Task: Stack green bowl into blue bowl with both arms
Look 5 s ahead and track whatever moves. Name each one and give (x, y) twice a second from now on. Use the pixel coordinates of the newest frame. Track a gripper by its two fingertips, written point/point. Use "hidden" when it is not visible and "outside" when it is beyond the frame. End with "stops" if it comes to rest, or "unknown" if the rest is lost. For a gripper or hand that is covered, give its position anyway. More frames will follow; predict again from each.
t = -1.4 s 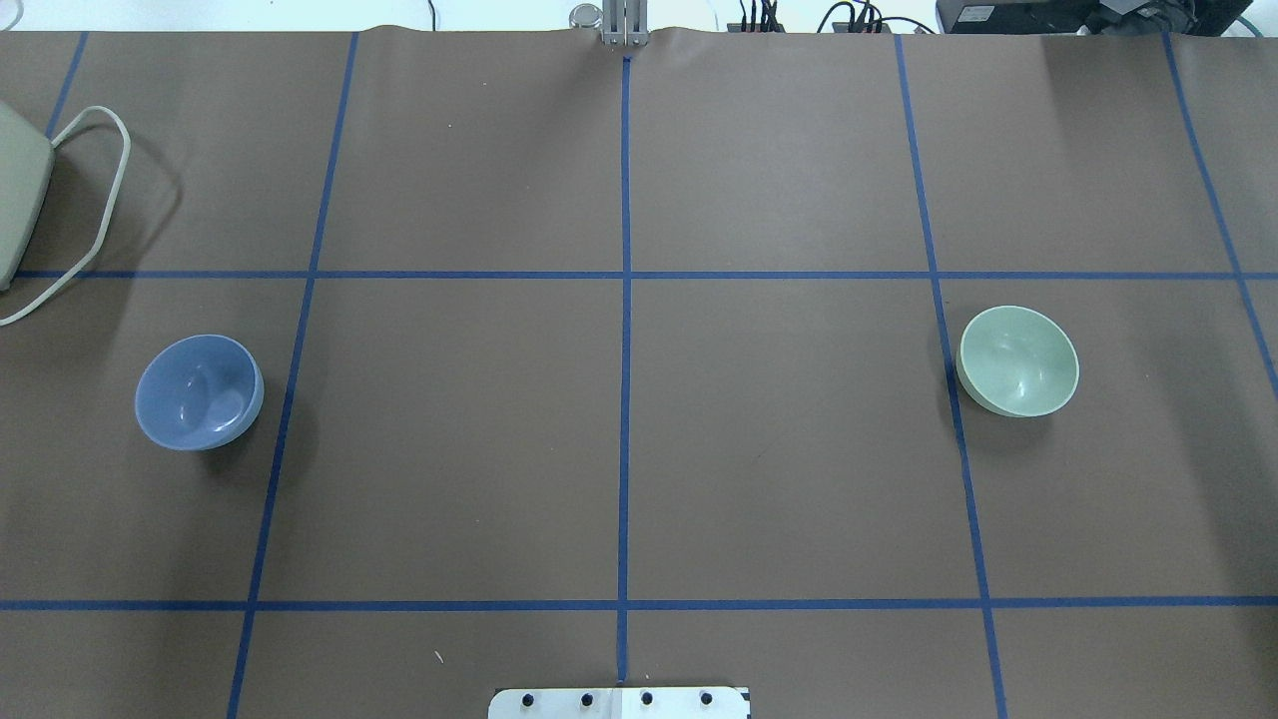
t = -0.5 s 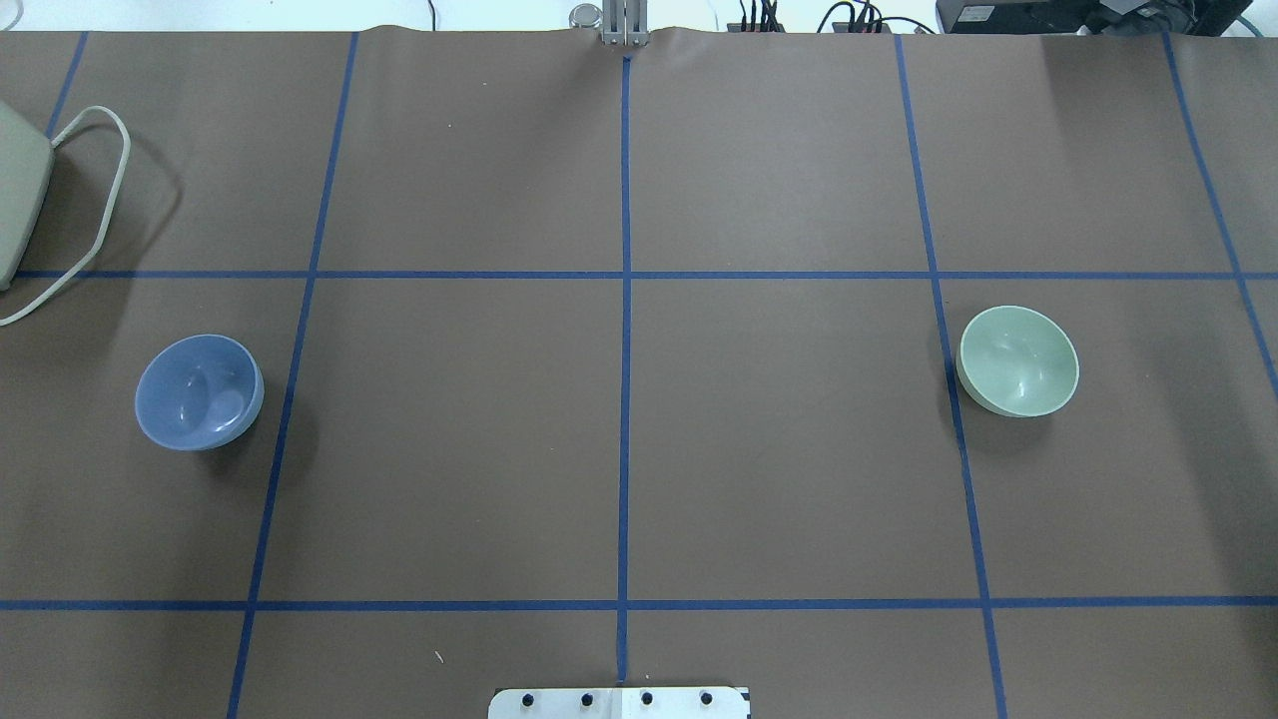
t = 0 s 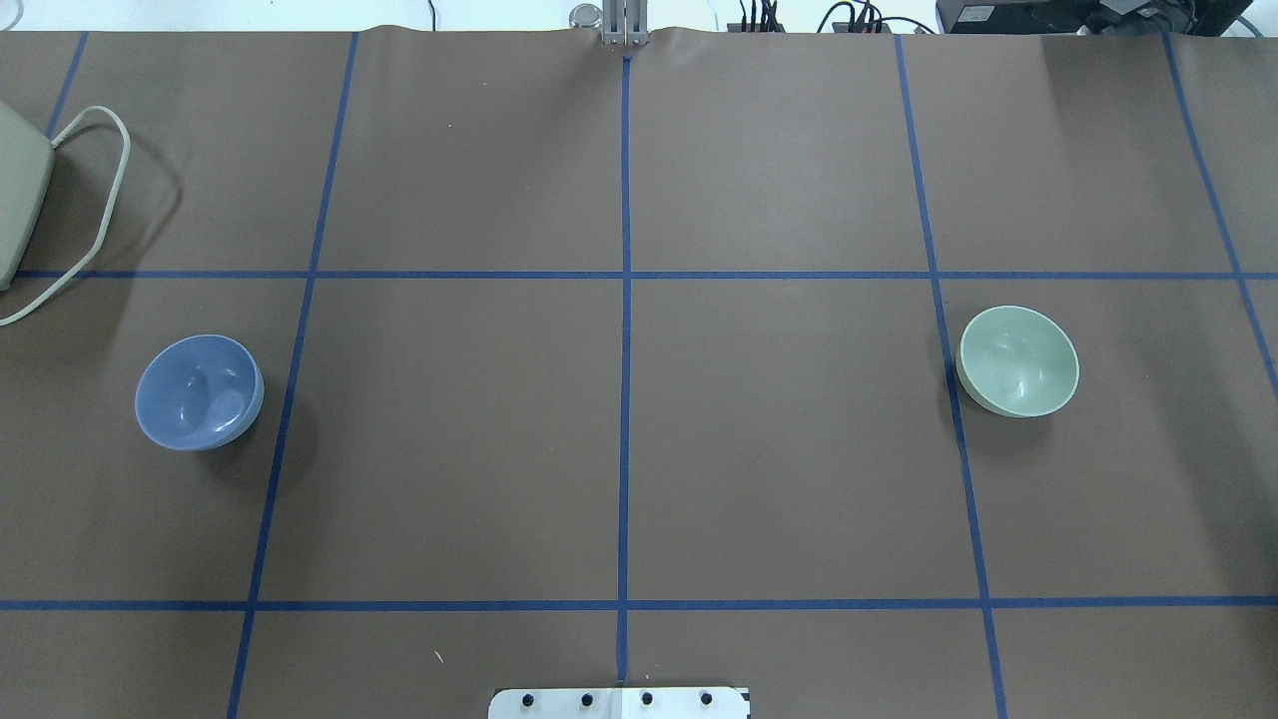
blue bowl: (200, 391) (200, 391) (200, 391) (200, 391) (200, 391) (205, 396) (238, 397) (394, 346) (572, 365) (609, 375) (623, 376)
robot's left gripper: outside outside outside (47, 319)/(111, 342) (91, 362)/(157, 386) (137, 377)/(162, 388) (190, 373)/(193, 375) (351, 319)/(353, 320) (525, 349)/(528, 350) (562, 361)/(565, 362) (570, 360)/(573, 360)
robot's right gripper: outside outside outside (1248, 271)/outside (1240, 275)/outside stops

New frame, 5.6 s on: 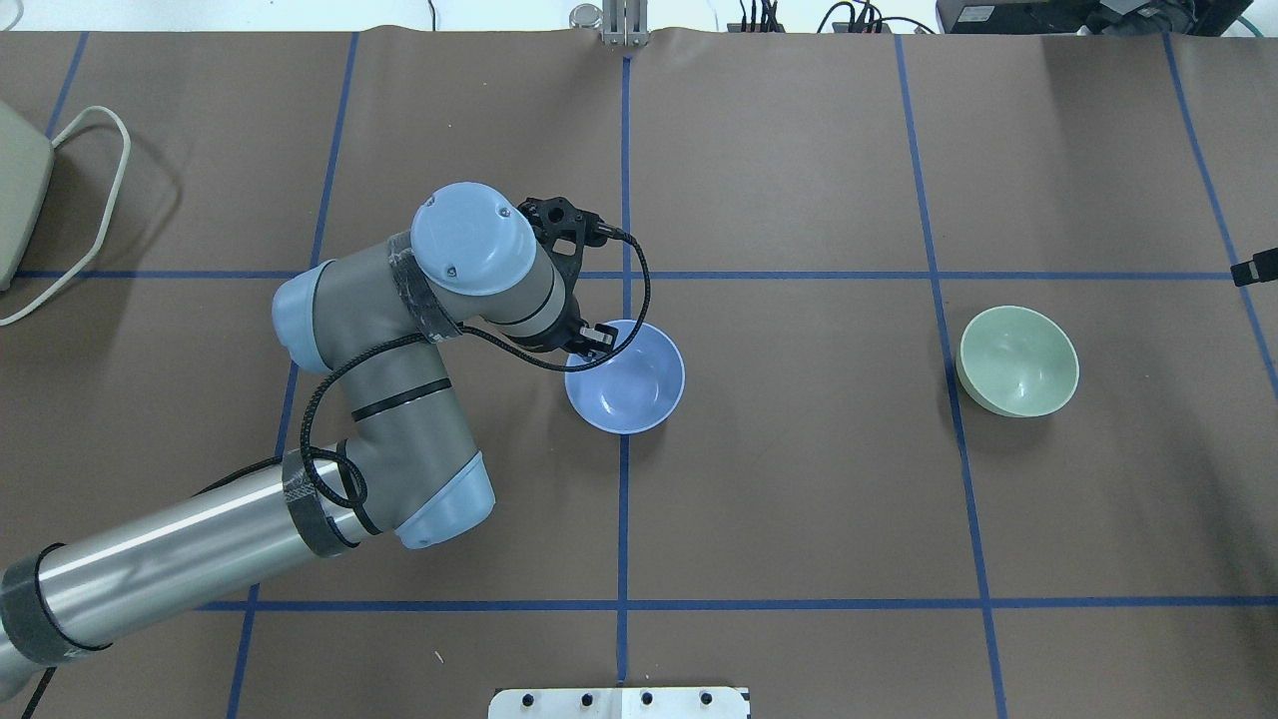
green bowl: (1018, 362) (1018, 362) (1018, 362) (1018, 362) (1018, 362) (978, 348) (878, 312) (779, 277) (691, 303) (613, 357) (619, 373)
robot's left gripper: (556, 342)/(588, 351) (417, 263)/(492, 286) (70, 145)/(148, 182) outside outside outside outside outside stops
robot's right gripper: (1235, 276)/outside (1194, 289)/(1264, 278) (1095, 325)/(1165, 314) (1045, 359)/(1112, 345) (1036, 366)/(1090, 354) (1055, 364)/(1060, 363) (1015, 329)/(1018, 328) (871, 268)/(875, 268) (701, 318)/(705, 319) (669, 368)/(673, 369) (673, 384)/(677, 385)

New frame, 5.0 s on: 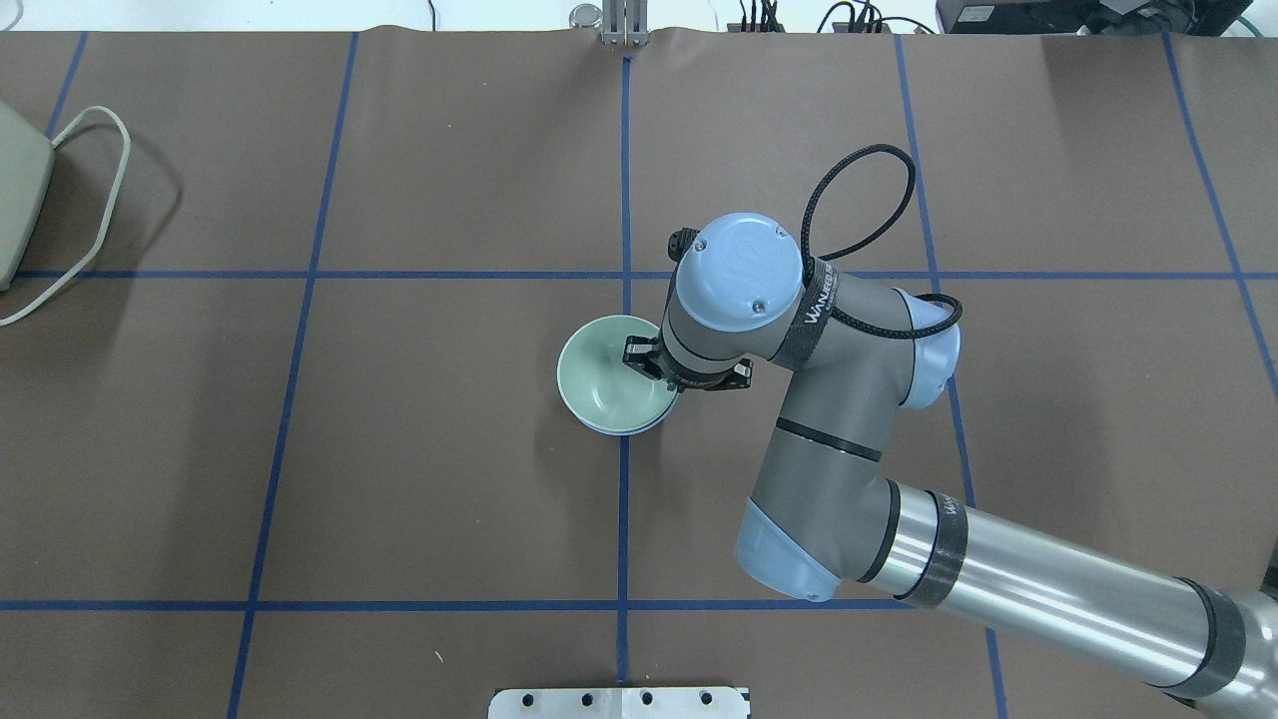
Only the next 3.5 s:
robot's right gripper: (673, 384)/(677, 385) (673, 384)/(677, 385) (660, 369)/(696, 376) (705, 273)/(782, 287) (920, 176)/(999, 176) (1218, 201)/outside outside outside

